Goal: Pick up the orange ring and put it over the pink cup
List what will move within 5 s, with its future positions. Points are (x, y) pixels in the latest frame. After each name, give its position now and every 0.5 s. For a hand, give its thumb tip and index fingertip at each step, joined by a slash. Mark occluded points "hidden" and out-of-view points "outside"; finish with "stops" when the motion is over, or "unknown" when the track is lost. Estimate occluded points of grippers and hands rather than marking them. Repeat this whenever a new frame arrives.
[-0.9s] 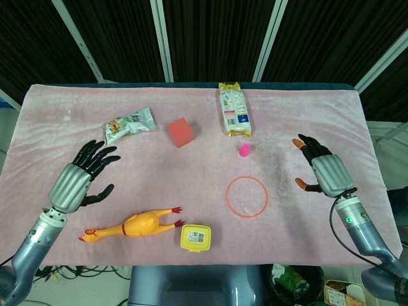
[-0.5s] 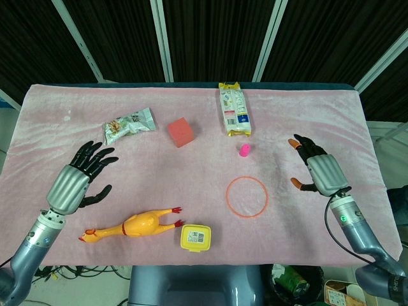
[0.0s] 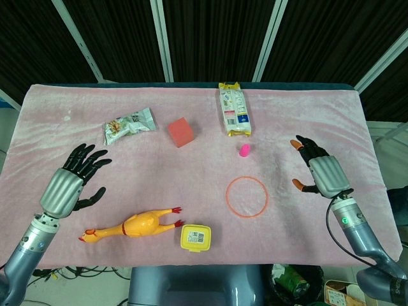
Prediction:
orange ring: (247, 197) (247, 197) (247, 197) (247, 197) (247, 197) (244, 198) (241, 198) (240, 198) (240, 199) (238, 200) (240, 195)
left robot hand: (104, 188)/(112, 161) (51, 200)/(49, 170) (41, 213)/(37, 183) (36, 218)/(33, 188) (36, 219)/(33, 189) (36, 219)/(32, 189) (34, 219)/(30, 189) (33, 219)/(28, 189) (31, 219)/(27, 189) (30, 219)/(25, 189) (28, 219)/(23, 189)
right robot hand: (293, 180)/(291, 141) (300, 198)/(299, 157) (273, 224)/(268, 200) (260, 229)/(255, 214) (258, 219)/(255, 210) (254, 220)/(252, 212) (252, 219)/(251, 213) (252, 219)/(251, 214) (251, 218)/(250, 215) (250, 219)/(249, 216) (251, 215)/(251, 212)

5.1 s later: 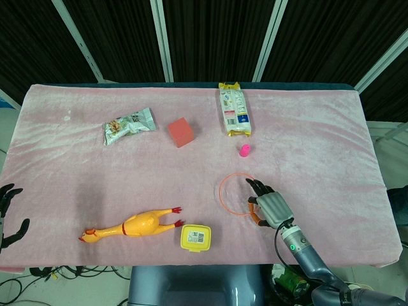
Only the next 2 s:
orange ring: (240, 194) (246, 170) (254, 152) stops
right robot hand: (252, 214)/(251, 211) (258, 191)/(257, 189) (264, 172)/(263, 170) (262, 172)/(261, 165) (259, 176)/(257, 154)

